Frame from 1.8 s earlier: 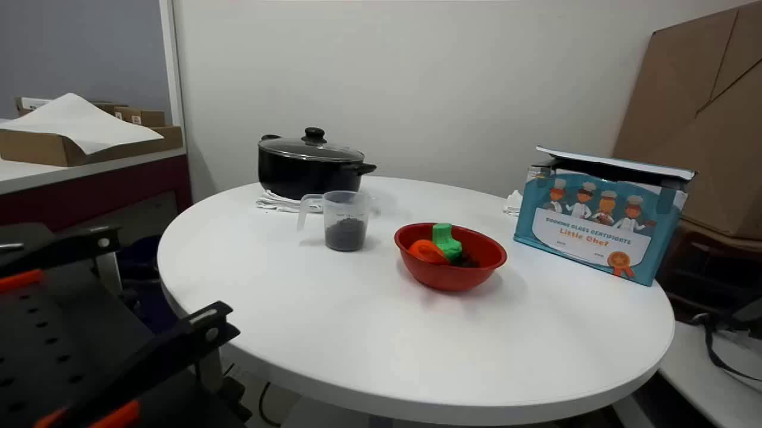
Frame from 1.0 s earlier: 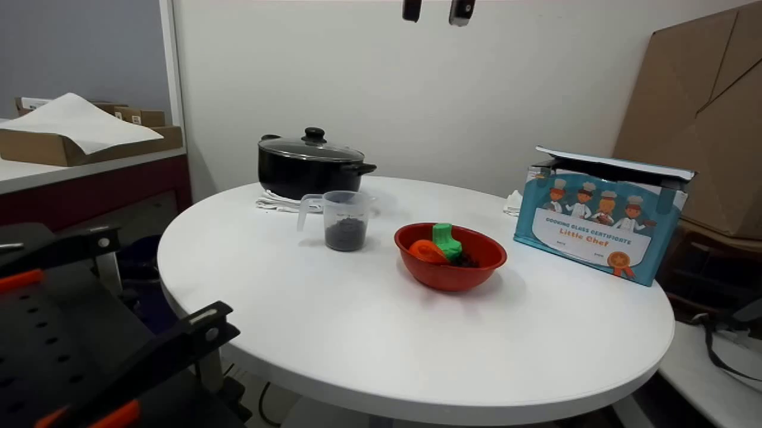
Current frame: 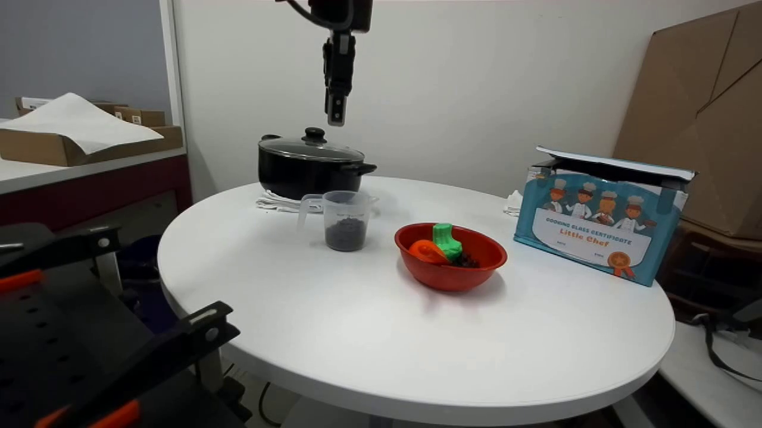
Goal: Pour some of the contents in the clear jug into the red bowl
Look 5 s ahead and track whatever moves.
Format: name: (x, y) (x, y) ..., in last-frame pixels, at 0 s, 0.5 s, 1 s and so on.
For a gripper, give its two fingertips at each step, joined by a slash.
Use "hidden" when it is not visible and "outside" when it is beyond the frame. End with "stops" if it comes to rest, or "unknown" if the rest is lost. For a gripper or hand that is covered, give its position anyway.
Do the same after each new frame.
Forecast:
clear plastic measuring jug: (343, 220) (343, 220) (343, 220) (343, 220) (343, 220) (351, 218) (384, 204) (408, 185) (419, 174) (425, 171) (427, 170)
gripper: (339, 125)/(334, 115) (316, 167)/(316, 153) (304, 201)/(306, 185) (306, 215)/(307, 199) (308, 224)/(309, 215) (313, 223)/(313, 219) (348, 204)/(348, 200) (372, 181)/(375, 176) (383, 158)/(387, 153) (398, 143)/(404, 138) (400, 134)/(408, 130)

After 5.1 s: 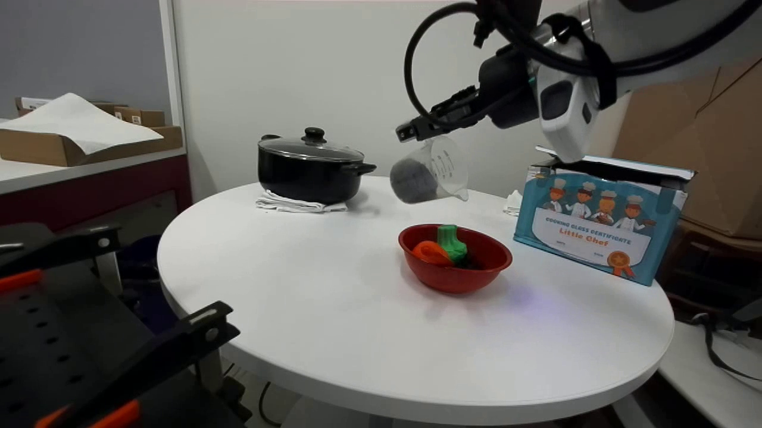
clear plastic measuring jug: (427, 170) (430, 183) (441, 190) (448, 194) (446, 191) (443, 188) (444, 188) (444, 187) (446, 184) (447, 183) (466, 174)
gripper: (396, 141)/(404, 137) (406, 150)/(414, 146) (426, 154)/(435, 151) (434, 153)/(443, 151) (432, 143)/(441, 141) (437, 144)/(446, 143) (440, 144)/(449, 143) (440, 141)/(449, 141) (442, 137)/(451, 137) (440, 139)/(449, 140) (456, 139)/(465, 139)

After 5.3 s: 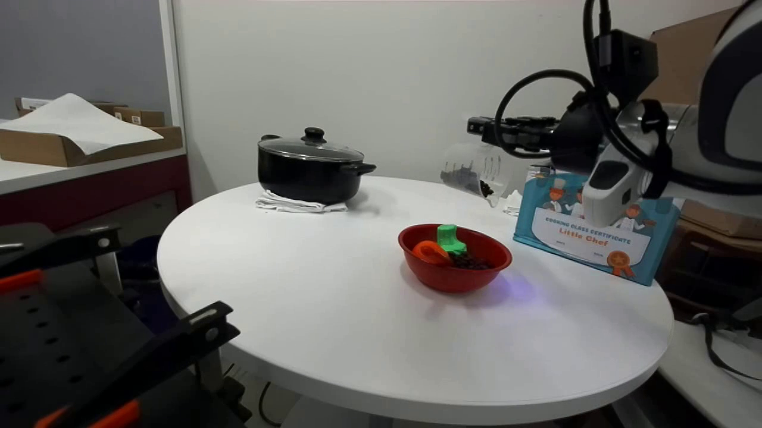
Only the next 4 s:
clear plastic measuring jug: (476, 170) (452, 161) (423, 180) (395, 200) (370, 219) (370, 226) stops
gripper: (463, 130)/(472, 129) (435, 129)/(441, 127) (384, 126)/(388, 123) (347, 156)/(348, 152) (330, 221)/(328, 216) (344, 234)/(335, 227) (385, 215)/(361, 202) (366, 215)/(342, 200) (357, 192)/(331, 177)

